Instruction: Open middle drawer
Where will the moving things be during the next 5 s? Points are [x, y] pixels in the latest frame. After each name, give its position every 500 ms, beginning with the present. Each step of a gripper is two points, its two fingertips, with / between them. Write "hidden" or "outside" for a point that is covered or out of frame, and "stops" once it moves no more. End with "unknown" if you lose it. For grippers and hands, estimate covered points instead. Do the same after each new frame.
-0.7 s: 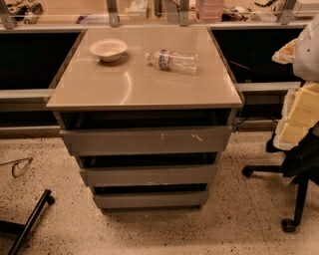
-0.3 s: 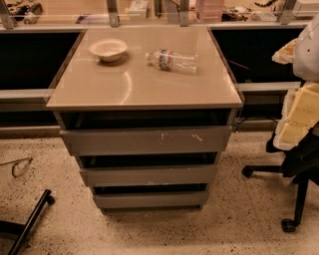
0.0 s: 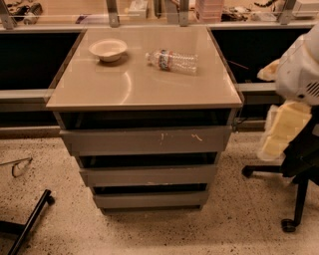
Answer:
robot gripper: [258, 75]/[266, 157] [242, 95]/[247, 171] [232, 111]/[238, 182] [227, 122]/[234, 190] [225, 129]/[233, 195] [208, 146]/[217, 206] [198, 157]/[209, 215] [193, 162]/[204, 217] [184, 164]/[194, 215] [186, 165]/[188, 214] [189, 161]/[185, 210]

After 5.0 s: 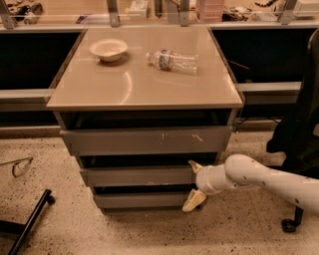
gray drawer: [149, 173] [149, 173] [149, 173] [149, 173] [148, 174] [148, 175] [148, 176] [148, 177] [148, 179] [148, 181] [148, 183]
robot gripper: [189, 161]/[185, 210] [185, 158]/[182, 206] [181, 154]/[178, 199] [181, 156]/[178, 198] [181, 158]/[179, 199] [181, 161]/[180, 202] [183, 163]/[181, 205] [183, 164]/[182, 207] [184, 168]/[182, 211] [185, 173]/[183, 217] [187, 179]/[184, 225]

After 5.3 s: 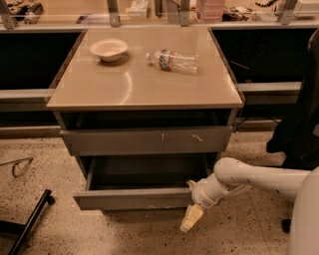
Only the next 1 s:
gray drawer: [148, 185] [147, 188] [147, 192]
robot gripper: [188, 182]/[184, 230] [190, 189]/[185, 238] [192, 196]/[187, 247]

